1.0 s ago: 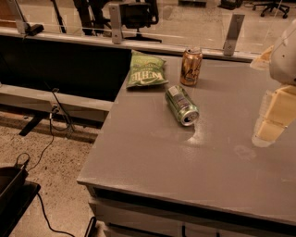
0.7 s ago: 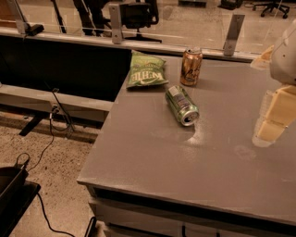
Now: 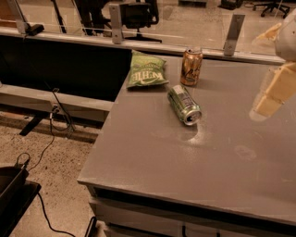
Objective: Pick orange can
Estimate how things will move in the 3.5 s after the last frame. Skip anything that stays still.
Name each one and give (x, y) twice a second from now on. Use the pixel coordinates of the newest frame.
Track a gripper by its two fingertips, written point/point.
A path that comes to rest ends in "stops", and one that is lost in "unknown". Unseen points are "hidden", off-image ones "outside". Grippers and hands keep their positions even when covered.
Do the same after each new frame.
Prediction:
robot gripper: (255, 117)/(253, 42) (232, 74)/(241, 15) (209, 43)/(219, 13) (193, 47)/(205, 24) (184, 55)/(195, 35) (181, 62)/(191, 44) (180, 66)/(187, 54) (183, 62)/(190, 51)

